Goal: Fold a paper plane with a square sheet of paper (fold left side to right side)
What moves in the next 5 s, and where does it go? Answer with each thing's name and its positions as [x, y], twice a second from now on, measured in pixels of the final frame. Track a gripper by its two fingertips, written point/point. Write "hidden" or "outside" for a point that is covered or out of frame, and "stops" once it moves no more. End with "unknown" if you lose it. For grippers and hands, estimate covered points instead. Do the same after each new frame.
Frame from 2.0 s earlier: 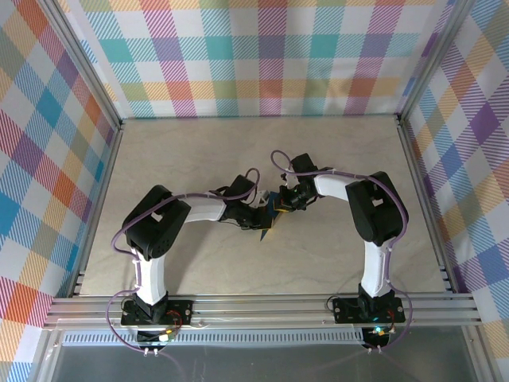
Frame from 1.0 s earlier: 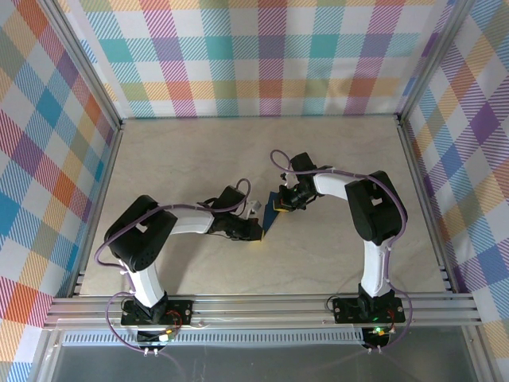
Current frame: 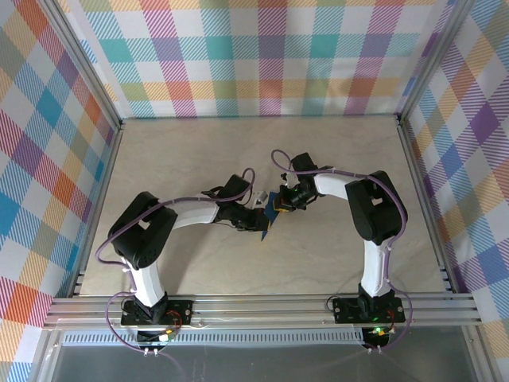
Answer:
robot's left gripper: [268, 228]/[268, 228] [266, 234]/[267, 234] [266, 234]/[267, 234] [270, 226]/[271, 226] [277, 220]/[277, 220] [274, 225]/[275, 225] [273, 229]/[273, 229] [266, 238]/[266, 238] [262, 242]/[262, 242] [269, 227]/[270, 227] [266, 233]/[266, 233]
robot's right gripper: [277, 210]/[277, 210] [277, 209]/[277, 209] [280, 198]/[281, 199] [282, 202]/[282, 202] [282, 202]/[282, 202] [282, 202]/[282, 202] [283, 202]/[283, 202] [283, 202]/[283, 202] [283, 202]/[283, 202] [283, 202]/[283, 202] [281, 198]/[281, 198]

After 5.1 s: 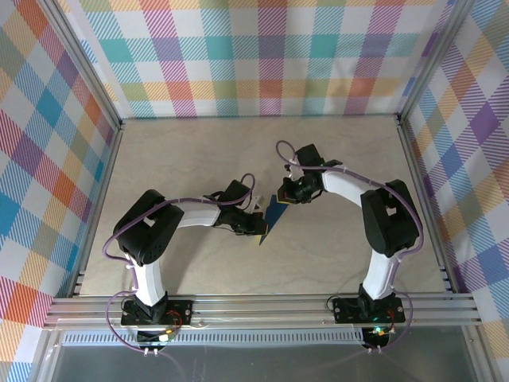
blue paper plane: [273, 214] [273, 214] [273, 214] [273, 214] [273, 214] [273, 214] [271, 212] [267, 209] [264, 204] [263, 200] [263, 200]
robot's left gripper: [266, 233]/[266, 233] [266, 233]/[266, 233] [265, 233]/[266, 233] [265, 234]/[266, 234] [265, 234]/[265, 234] [265, 234]/[265, 234] [263, 234]/[264, 234] [261, 233]/[262, 233] [259, 221]/[259, 221] [249, 197]/[257, 196] [210, 205]/[224, 203]
robot's right gripper: [279, 201]/[279, 201] [272, 218]/[272, 218] [273, 220]/[274, 220] [281, 213]/[282, 213] [289, 203]/[289, 203] [298, 193]/[298, 193] [302, 187]/[303, 187] [311, 192]/[328, 196] [323, 192]/[345, 200] [305, 191]/[326, 198] [256, 197]/[279, 194]

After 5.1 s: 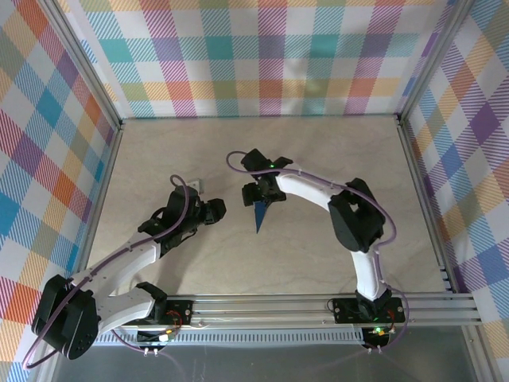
blue paper plane: [263, 200] [264, 199] [271, 197] [280, 198] [282, 206] [282, 210] [283, 210] [283, 210] [283, 210] [284, 210] [283, 206]
robot's left gripper: [207, 207]/[221, 204] [203, 208]/[218, 206] [201, 208]/[217, 206] [199, 178]/[224, 182] [222, 184]/[240, 204] [224, 195]/[240, 219] stops
robot's right gripper: [253, 200]/[275, 195] [259, 202]/[274, 198] [270, 202]/[271, 202] [297, 192]/[297, 193] [291, 210]/[291, 210] [289, 210]/[292, 211] [295, 209]/[302, 211] [284, 211]/[294, 212] [280, 215]/[289, 216] [283, 220]/[289, 220] [285, 221]/[287, 221]

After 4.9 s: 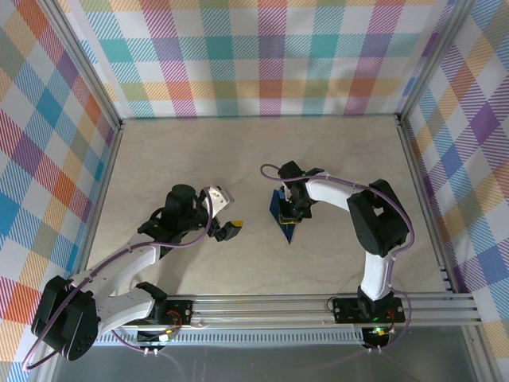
blue paper plane: [284, 212] [280, 188] [279, 180] stops
robot's left gripper: [225, 197]/[241, 222] [226, 199]/[241, 223] [226, 199]/[241, 224] [227, 197]/[242, 223] [226, 197]/[241, 222] [226, 197]/[241, 223] [224, 195]/[240, 219] [211, 184]/[232, 207] [206, 183]/[228, 204] [185, 186]/[211, 199] [179, 189]/[206, 197]
robot's right gripper: [285, 222]/[288, 222] [278, 193]/[279, 193] [278, 190]/[281, 190] [277, 189]/[287, 188] [277, 189]/[287, 189] [277, 187]/[288, 187] [290, 185]/[311, 184] [345, 199]/[374, 205] [348, 194]/[376, 198] [340, 188]/[367, 190] [340, 186]/[366, 187]

